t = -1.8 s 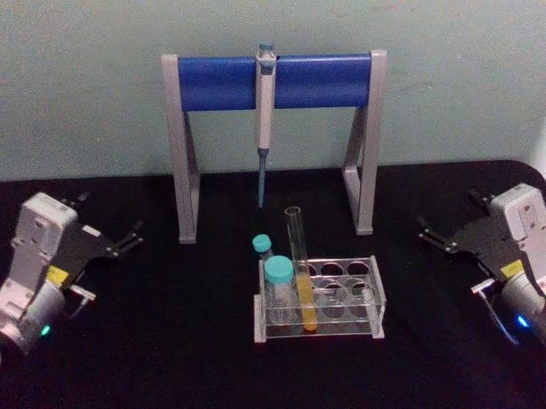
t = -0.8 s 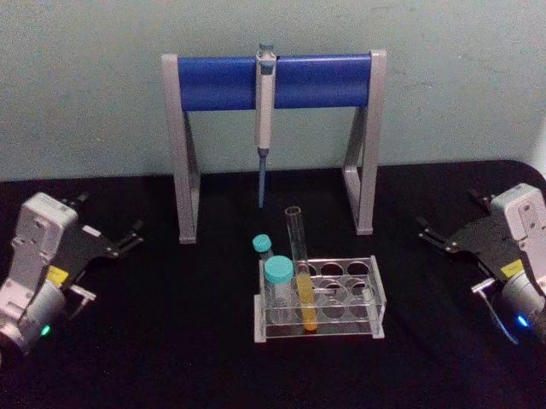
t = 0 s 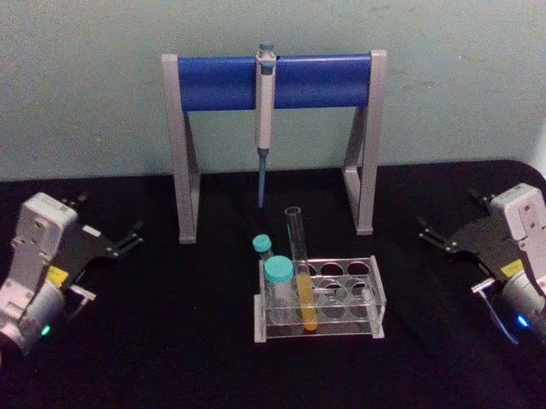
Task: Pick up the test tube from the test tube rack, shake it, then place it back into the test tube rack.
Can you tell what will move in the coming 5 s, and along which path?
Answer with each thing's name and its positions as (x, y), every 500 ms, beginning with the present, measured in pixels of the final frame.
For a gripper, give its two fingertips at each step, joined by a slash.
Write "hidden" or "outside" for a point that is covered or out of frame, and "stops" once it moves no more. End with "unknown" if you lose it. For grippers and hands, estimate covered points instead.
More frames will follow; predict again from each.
robot's right gripper: (423, 218)/(472, 192) (423, 218)/(472, 192) (422, 222)/(471, 195) (397, 246)/(443, 216) (349, 265)/(388, 230) (306, 268)/(338, 229) (284, 258)/(316, 223) (280, 254)/(311, 220) (282, 251)/(308, 222) (290, 242)/(302, 230) (293, 240)/(301, 232)

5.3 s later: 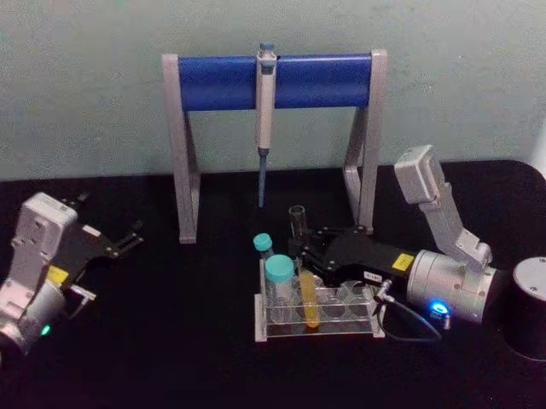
glass test tube with orange liquid: (305, 267) (309, 267) (316, 252) (323, 227) (328, 209) (334, 190) (361, 202) (329, 215) (330, 191) (361, 196) (330, 225)
robot's right gripper: (294, 241)/(301, 232) (302, 244)/(310, 235) (313, 234)/(322, 224) (320, 198)/(329, 188) (323, 169)/(332, 161) (327, 163)/(336, 155) (358, 180)/(367, 172) (326, 189)/(335, 180) (328, 166)/(337, 158) (359, 172)/(368, 164) (327, 199)/(336, 189)

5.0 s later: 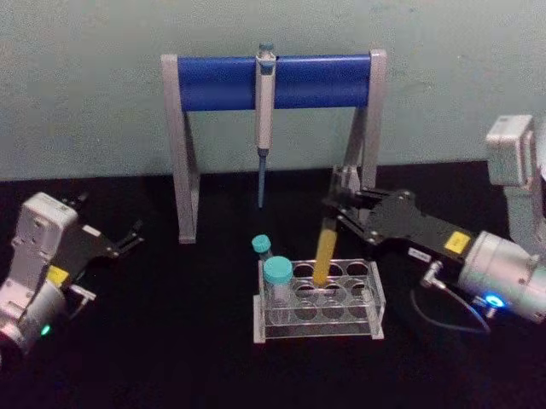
glass test tube with orange liquid: (330, 225) (341, 217) (351, 208) (362, 200) (343, 218) (331, 198) (338, 188) (338, 189) (338, 190) (329, 214) (321, 231)
robot's right gripper: (327, 199)/(336, 189) (326, 168)/(335, 160) (336, 165)/(346, 157) (358, 176)/(368, 168) (333, 202)/(341, 192) (327, 167)/(337, 159) (335, 163)/(344, 155) (335, 163)/(344, 155) (334, 163)/(343, 155) (326, 191)/(334, 181) (316, 209)/(324, 198)

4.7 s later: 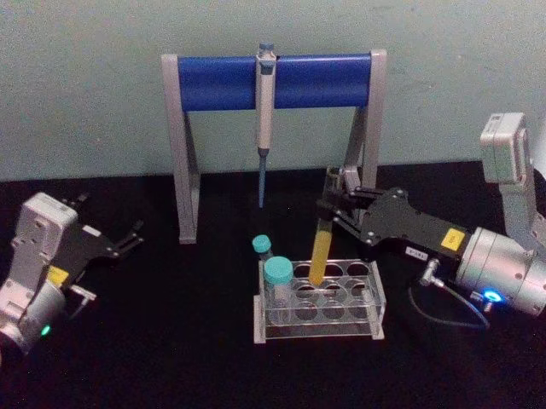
glass test tube with orange liquid: (325, 227) (318, 234) (314, 243) (311, 252) (309, 262) (306, 268) (305, 269) (310, 269) stops
robot's right gripper: (322, 202)/(329, 192) (313, 211)/(321, 201) (310, 217)/(317, 207) (306, 229)/(314, 220) (303, 237)/(311, 228) (299, 246)/(307, 237) (299, 246)/(307, 237) (292, 253)/(312, 229) (287, 260)/(318, 223) (289, 251)/(321, 214) (317, 193)/(355, 155)

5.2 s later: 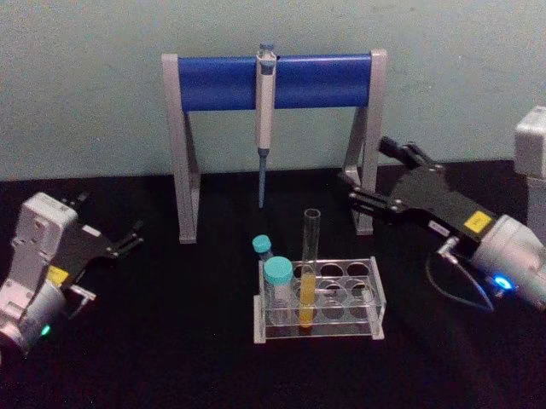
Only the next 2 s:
robot's right gripper: (344, 175)/(387, 140) (390, 200)/(439, 177) (395, 247)/(444, 230) (394, 260)/(442, 244) (394, 260)/(442, 244)

